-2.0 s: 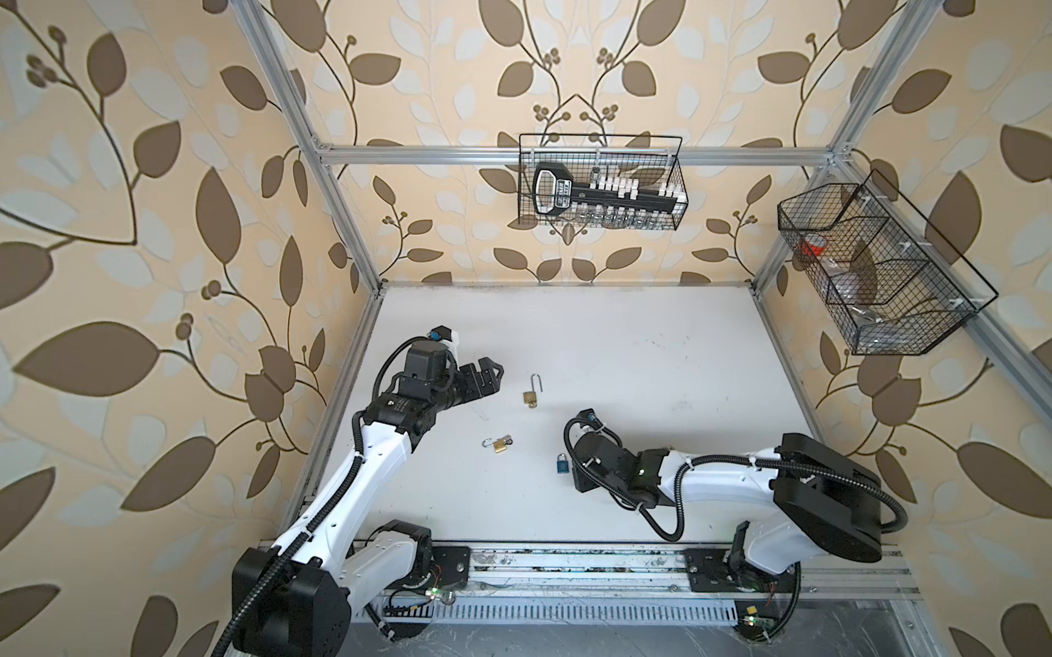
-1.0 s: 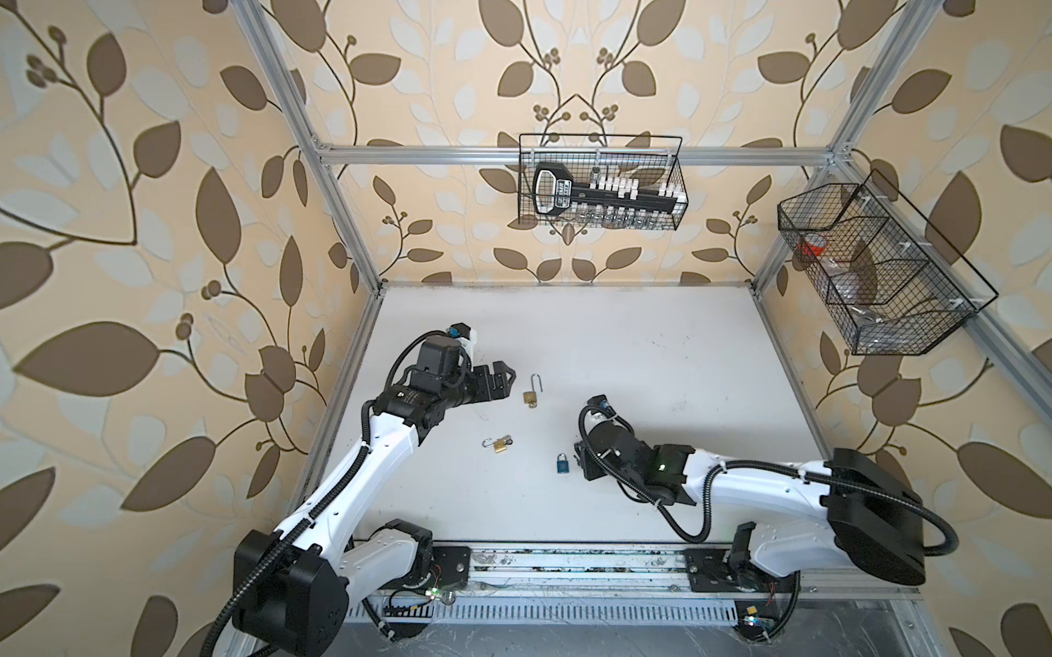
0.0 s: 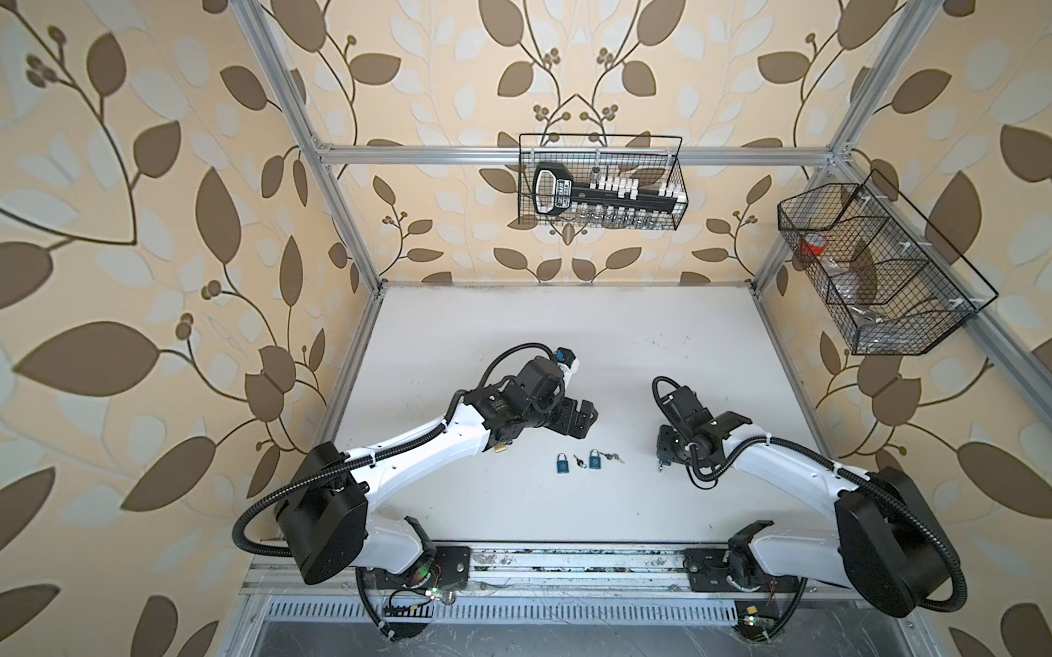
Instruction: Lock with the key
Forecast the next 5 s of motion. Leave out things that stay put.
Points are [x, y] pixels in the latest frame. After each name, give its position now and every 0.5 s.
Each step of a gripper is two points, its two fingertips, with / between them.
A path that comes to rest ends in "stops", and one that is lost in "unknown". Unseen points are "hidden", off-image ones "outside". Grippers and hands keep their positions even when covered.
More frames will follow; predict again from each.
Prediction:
blue padlock: [666, 458] hidden hidden hidden [631, 362] [631, 315] [632, 303] [628, 306] [625, 308] [625, 309] [613, 308]
silver keys on ring: [661, 468] [661, 468] [661, 468] [650, 442] [625, 377] [622, 329] [623, 318] [621, 317] [621, 315] stops
left gripper: [597, 417]/[595, 411] [595, 416]/[593, 407] [595, 413]/[593, 405] [590, 403]/[588, 395] [581, 378]/[581, 372] [601, 344]/[599, 339] [614, 323]/[612, 318] [621, 321]/[620, 316] [626, 322]/[624, 317] [626, 322]/[625, 318] [613, 321]/[611, 318]
right gripper: [661, 460]/[662, 445] [656, 463]/[664, 455] [656, 463]/[662, 456] [647, 436]/[652, 429] [626, 367]/[631, 360] [627, 319]/[634, 312] [629, 306]/[636, 299] stops

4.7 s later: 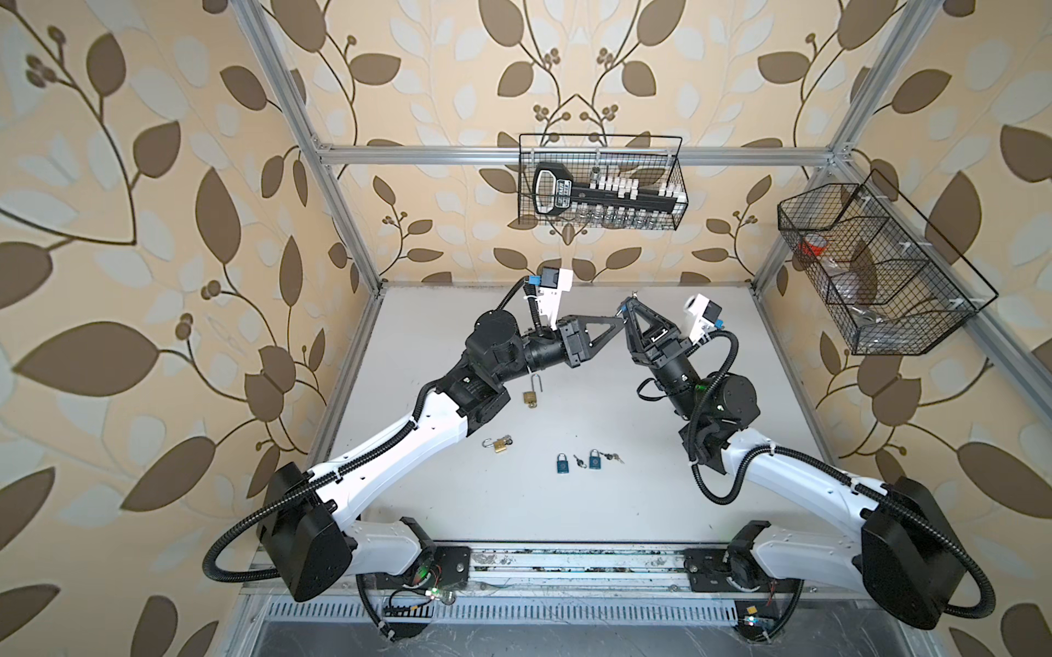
blue padlock: [625, 309] [606, 307] [587, 306] [592, 340] [596, 347] stops
silver keys on ring: [621, 315] [610, 308] [598, 301] [608, 340] [612, 347] [612, 354] [610, 358] stops
left gripper: [626, 322]/[625, 319] [605, 321]/[602, 317] [584, 320]/[580, 315] [585, 350]/[584, 345] [588, 357]/[586, 351] [587, 359]/[583, 350] [582, 354]/[573, 337] [578, 349]/[563, 324] [584, 361]/[568, 328] [588, 358]/[577, 337] [587, 353]/[582, 342]
right gripper: [625, 307]/[633, 299] [630, 314]/[640, 306] [636, 320]/[648, 312] [625, 342]/[628, 307] [607, 357]/[604, 330] [600, 359]/[597, 340] stops

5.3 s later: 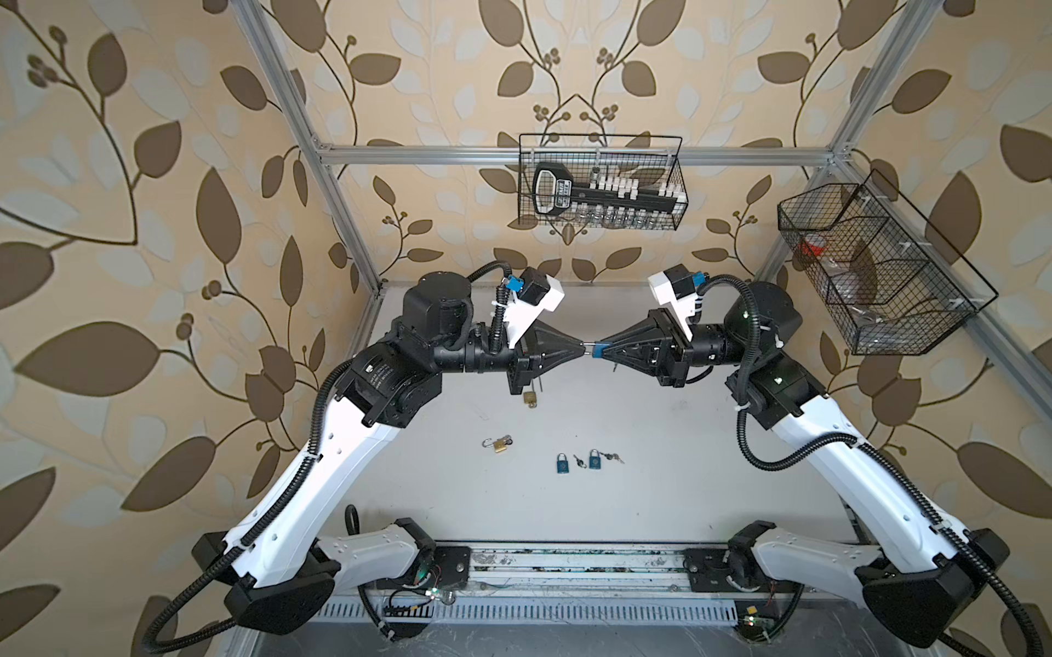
silver keys on ring: [615, 361] [615, 364] [615, 364] [615, 343] [612, 335] [614, 339] [612, 344] [617, 348] [618, 351] [615, 355] [612, 358]
right gripper: [597, 355]/[595, 345] [598, 357]/[596, 346] [598, 357]/[597, 346] [607, 351]/[603, 328] [617, 341]/[612, 321] [617, 340]/[613, 326] [618, 344]/[612, 324] [609, 352]/[606, 334] [605, 350]/[602, 338] stops

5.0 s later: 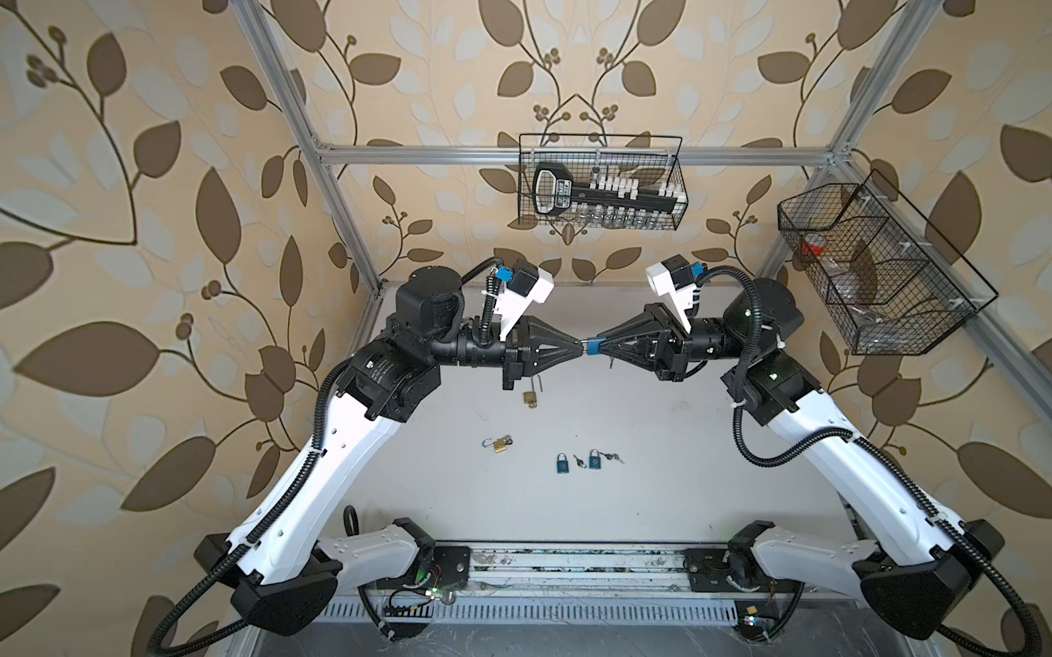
blue padlock: [592, 347] [596, 345] [595, 348] [590, 353] [590, 355] [588, 354] [585, 353] [612, 386] [633, 427] [637, 447] [638, 462]
silver keys on ring: [612, 358] [615, 357] [613, 358] [608, 360] [609, 359] [619, 356] [631, 353] [672, 355] [700, 385] [706, 402] [708, 406]
left gripper: [585, 350]/[584, 343] [591, 349]/[589, 342] [591, 351]/[589, 345] [587, 356]/[584, 350] [585, 358]/[583, 351] [584, 357]/[582, 350] [582, 356]/[580, 348] [608, 388]/[609, 382] [628, 426]/[632, 422] [632, 445]/[637, 442] [633, 458]/[639, 455]
right gripper: [598, 350]/[597, 338] [603, 349]/[600, 338] [607, 352]/[603, 338] [610, 358]/[606, 338] [609, 360]/[604, 343] [619, 356]/[617, 345] [633, 351]/[634, 345] [672, 352]/[674, 346] [701, 387]/[703, 378] [707, 405]/[709, 394] [708, 409]/[710, 399]

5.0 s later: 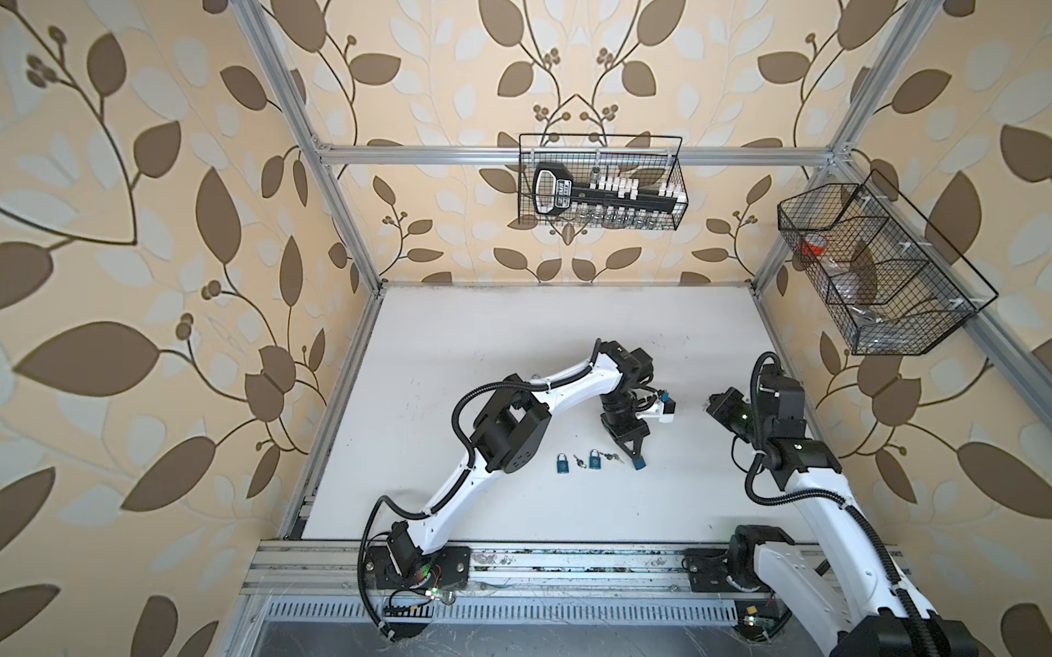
silver keys on ring: [708, 406] [708, 406] [707, 407] [689, 427] [667, 452] [653, 464] stops
left gripper: [633, 458]/[639, 455] [632, 457]/[639, 455] [633, 455]/[642, 454] [614, 435]/[622, 431] [591, 409]/[597, 404] [576, 392]/[581, 386] [574, 389]/[579, 381] [557, 381]/[561, 373] [495, 373]/[491, 366] [449, 368]/[445, 361] [444, 371]/[440, 365]
right gripper: [708, 409]/[710, 399] [708, 409]/[710, 399] [707, 410]/[710, 400] [690, 429]/[693, 420] [669, 451]/[671, 444] [654, 463]/[656, 456] [653, 460]/[653, 451] [649, 440]/[646, 424] [584, 425]/[577, 407] [523, 442]/[515, 425] [510, 443]/[505, 429]

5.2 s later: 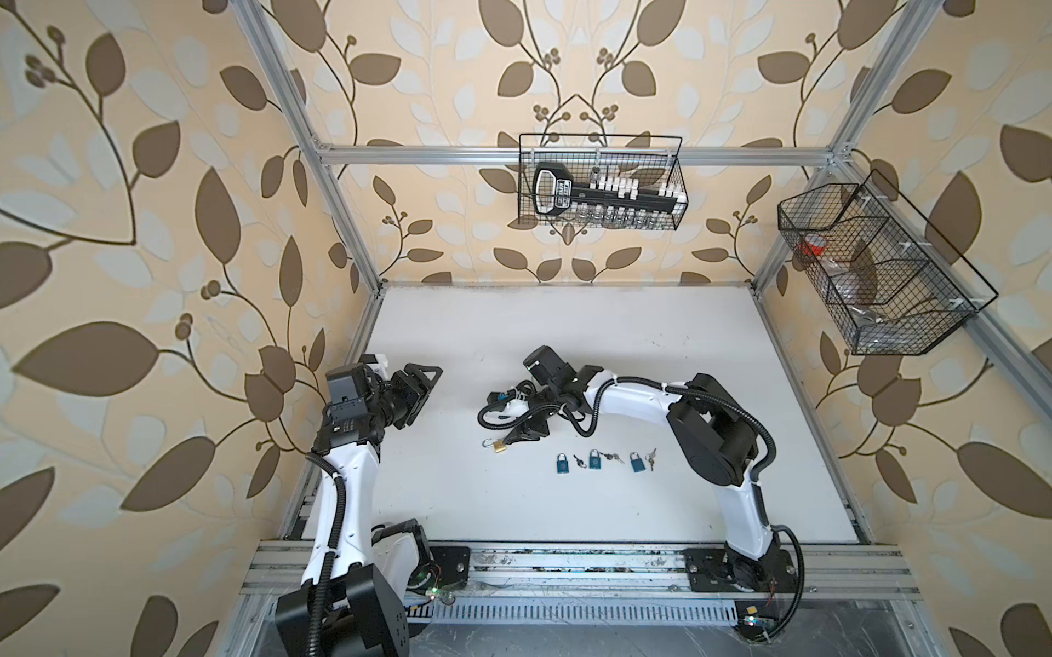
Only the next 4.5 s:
brass padlock with key: [498, 443] [498, 443] [497, 446] [499, 443] [504, 434] [546, 376] [594, 335] [587, 356] [582, 368] [582, 370]
left gripper: [442, 373]/[437, 366] [445, 378]/[440, 373] [445, 380]/[441, 375] [448, 371]/[443, 366] [453, 355]/[448, 348] [501, 346]/[485, 329] [556, 355]/[531, 322] [577, 381]/[574, 338] [577, 376]/[575, 353] [577, 378]/[577, 358]
right gripper: [505, 443]/[501, 430] [502, 450]/[496, 438] [502, 455]/[495, 443] [503, 450]/[497, 440] [506, 439]/[501, 431] [549, 384]/[546, 375] [597, 346]/[597, 336] [593, 368]/[590, 355] [588, 379]/[585, 365] [588, 379]/[585, 365]

